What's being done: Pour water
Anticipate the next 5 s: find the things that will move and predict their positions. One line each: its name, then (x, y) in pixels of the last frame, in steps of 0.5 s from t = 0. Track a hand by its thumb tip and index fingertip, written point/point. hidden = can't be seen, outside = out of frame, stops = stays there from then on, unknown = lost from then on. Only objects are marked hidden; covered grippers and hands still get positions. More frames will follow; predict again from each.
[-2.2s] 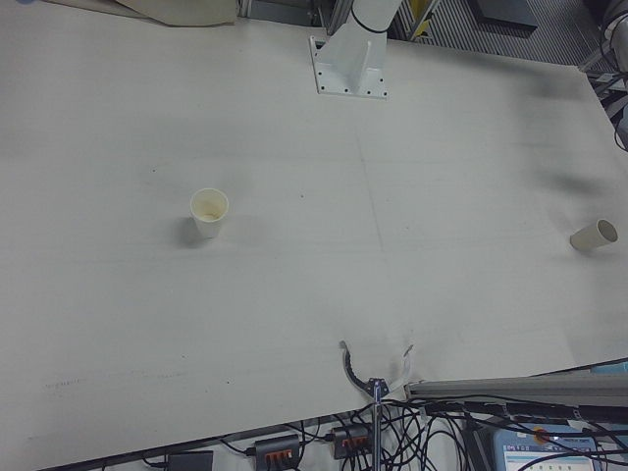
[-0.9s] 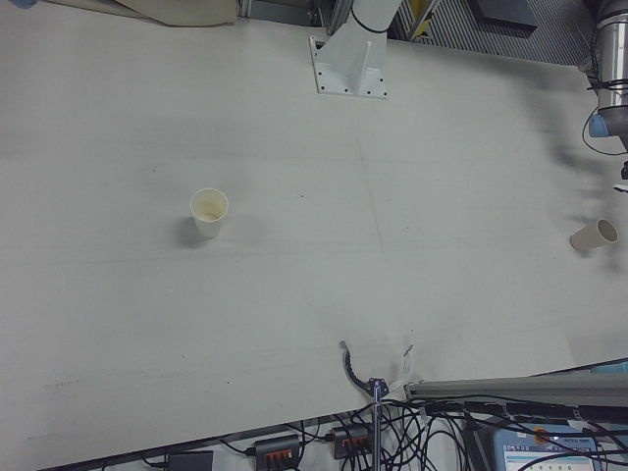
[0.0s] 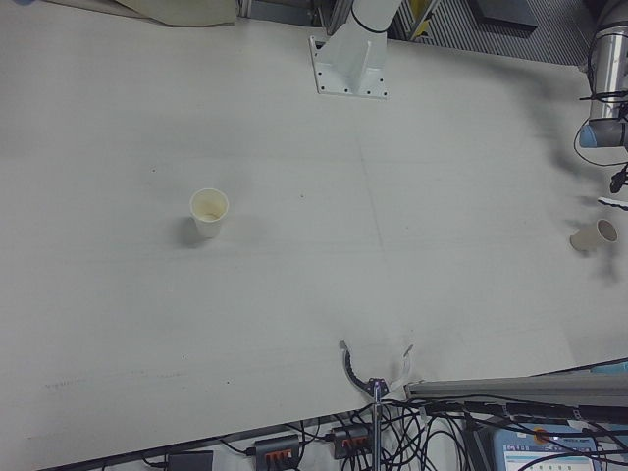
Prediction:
right robot hand: (599, 200)/(626, 253) (593, 203)/(626, 256) (587, 206)/(625, 259) (584, 207)/(620, 260) (581, 209)/(615, 261) (577, 209)/(609, 260) (574, 210)/(602, 259) (571, 210)/(594, 257) (568, 211)/(587, 255) (572, 214)/(589, 251) (578, 217)/(594, 246)

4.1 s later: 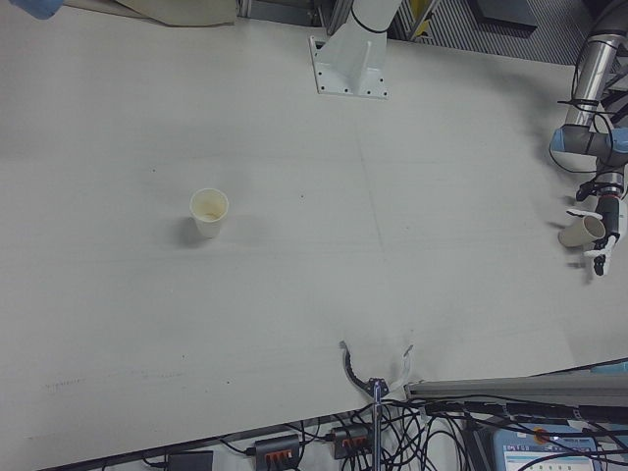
white paper cup: (582, 232) (588, 230) (595, 229) (601, 228) stops
left robot hand: outside outside outside outside outside outside (196, 173)/(166, 265) (211, 170)/(177, 255) (216, 171)/(182, 251) (216, 175)/(182, 250) (221, 180)/(188, 251)
right robot hand: (567, 211)/(585, 254) (573, 215)/(590, 250) (580, 218)/(595, 245) (586, 222)/(601, 240) stops

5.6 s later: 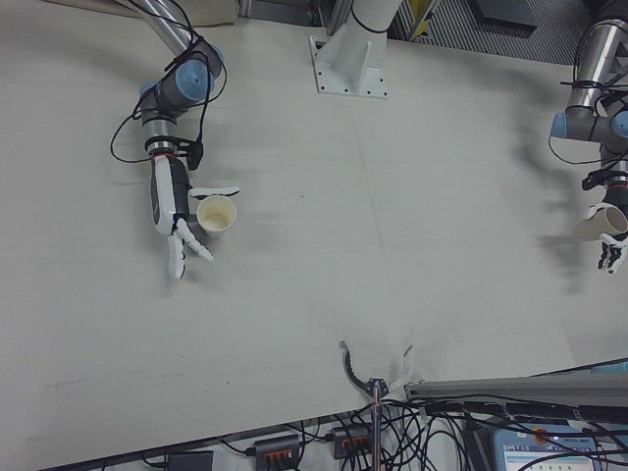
white paper cup with yellowish interior: (216, 216) (225, 215) (233, 213) (239, 211) (243, 209) (246, 208) (239, 205) (220, 202) (245, 195) (295, 186) (329, 180)
white paper cup: (601, 224) (601, 223) (601, 223) (602, 222) (602, 217) (602, 213) (567, 210) (492, 209) (446, 200) (418, 185) (398, 175)
left robot hand: (238, 190)/(212, 259) (250, 185)/(234, 236) (258, 183)/(242, 229) (265, 182)/(247, 226) (269, 182)/(252, 224) (274, 181)/(257, 223) (270, 178)/(252, 222) (257, 171)/(235, 221) (287, 140)/(278, 186) (341, 95)/(355, 131) (378, 65)/(407, 94)
right robot hand: (586, 218)/(600, 235) (586, 217)/(600, 235) (586, 217)/(601, 235) (586, 216)/(601, 234) (587, 212)/(601, 229) (587, 207)/(601, 225) (553, 203)/(564, 221) (479, 197)/(484, 217) (433, 186)/(435, 206) (405, 171)/(404, 189) (386, 161)/(383, 179)

